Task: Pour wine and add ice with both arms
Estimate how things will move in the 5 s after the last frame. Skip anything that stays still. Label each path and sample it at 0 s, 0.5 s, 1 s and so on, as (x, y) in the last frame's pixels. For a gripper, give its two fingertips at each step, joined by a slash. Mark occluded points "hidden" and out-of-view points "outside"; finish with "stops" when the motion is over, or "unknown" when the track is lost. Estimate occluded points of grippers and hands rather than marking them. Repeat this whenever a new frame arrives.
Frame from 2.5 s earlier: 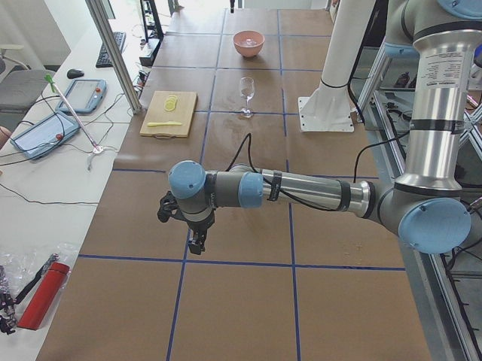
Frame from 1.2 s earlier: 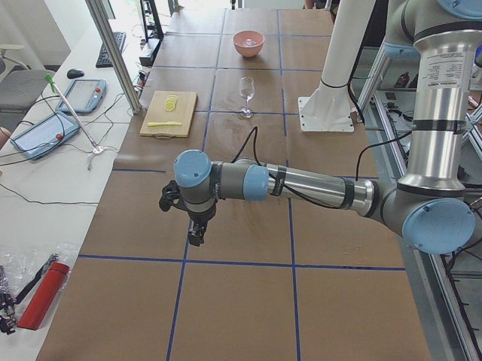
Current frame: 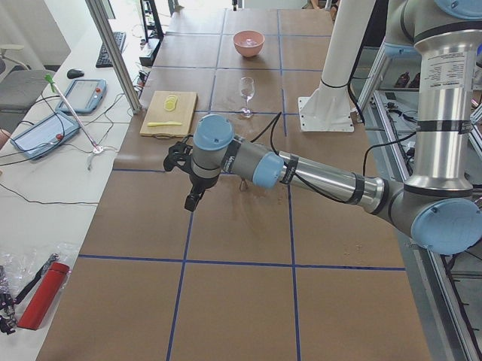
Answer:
robot's left gripper: (193, 208)/(206, 185) (203, 204)/(216, 185) (222, 199)/(234, 182) (238, 199)/(248, 182) (246, 193)/(257, 177) (255, 193)/(263, 176) (251, 192)/(257, 175) (247, 189)/(251, 172) (244, 188)/(249, 172) (243, 186)/(247, 173) (241, 187)/(245, 174)

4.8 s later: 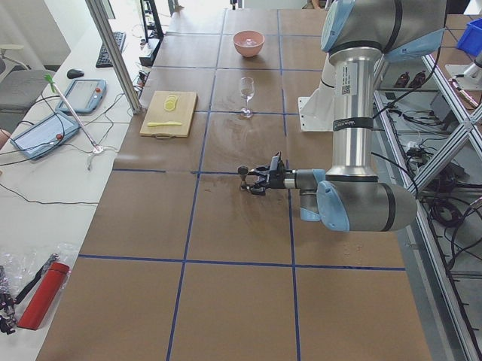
steel jigger: (243, 178) (243, 178) (243, 178) (243, 177) (241, 175) (240, 165) (240, 141) (240, 118) (243, 95) (245, 90) (246, 91)
robot's left gripper: (242, 186)/(245, 174) (240, 187)/(244, 175) (239, 188)/(242, 176) (238, 184)/(240, 179) (238, 179)/(239, 176) (237, 161)/(238, 158) (236, 136)/(238, 133) (237, 110)/(238, 107) (239, 99)/(241, 97) (241, 93)/(243, 92) (242, 93)/(244, 92)

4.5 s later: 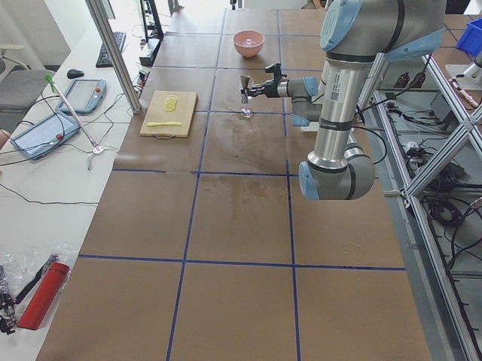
steel jigger: (245, 89) (246, 91) (245, 89) (244, 86) (243, 85) (243, 85) (242, 84) (242, 81) (241, 79) (241, 94) (242, 127)
robot's left gripper: (241, 93)/(243, 91) (242, 93)/(244, 92) (243, 91)/(245, 91) (242, 90)/(244, 90) (238, 88)/(241, 90) (237, 89)/(240, 91) (237, 88)/(239, 91) (236, 84)/(238, 88) (236, 83)/(238, 86) (235, 84)/(238, 86) (237, 112)/(240, 112)

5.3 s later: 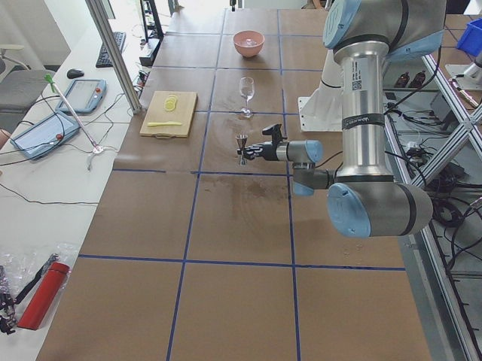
steel jigger: (242, 150) (241, 180) (240, 183) (239, 183) (239, 183) (240, 183) (241, 183) (242, 184) (244, 184) stops
robot's left gripper: (238, 146)/(240, 145) (238, 182)/(240, 179) (239, 192)/(241, 188) (236, 187)/(238, 183) (236, 186)/(238, 182) (238, 186)/(240, 183) (240, 187)/(241, 183) (241, 187)/(242, 184) (241, 188)/(243, 184) (241, 192)/(246, 180) (245, 193)/(251, 180)

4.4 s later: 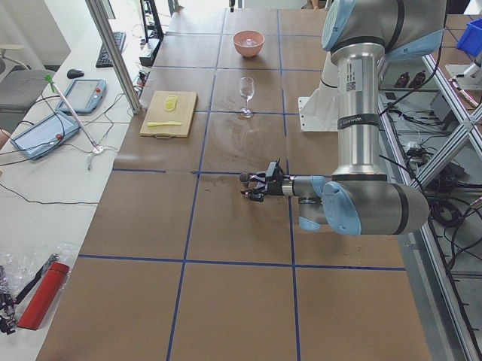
robot's left gripper: (241, 192)/(246, 180) (244, 193)/(249, 180) (250, 192)/(257, 180) (256, 202)/(263, 191) (253, 224)/(262, 214) (230, 242)/(240, 230) (212, 242)/(223, 221) (211, 239)/(221, 218) stops
robot's right gripper: (232, 14)/(231, 9) (232, 14)/(231, 9) (232, 14)/(230, 9) (232, 13)/(230, 8) (233, 15)/(232, 11) (238, 23)/(239, 19) (244, 37)/(248, 31) (246, 44)/(251, 39) (247, 46)/(251, 42) (248, 44)/(250, 43) (240, 41)/(242, 40)

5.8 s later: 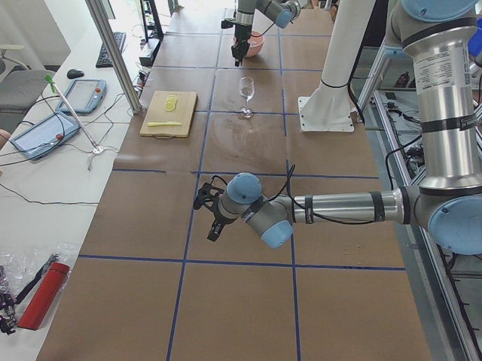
clear ice cube: (238, 65) (239, 74) (243, 76) (246, 77) (246, 88) (246, 92) stops
robot's left gripper: (211, 235)/(222, 214) (211, 233)/(221, 211) (211, 232)/(221, 210) (211, 231)/(220, 209) (211, 231)/(220, 209) (210, 231)/(220, 209) (205, 239)/(216, 218) (176, 241)/(188, 217) (187, 247)/(197, 221) (190, 250)/(201, 224) (192, 251)/(202, 226)
robot's right gripper: (236, 67)/(238, 66) (237, 76)/(239, 75) (243, 79)/(245, 78) (245, 79)/(247, 78) (239, 71)/(247, 68) (226, 37)/(234, 33) (226, 14)/(230, 8) (229, 8)/(230, 2) stops

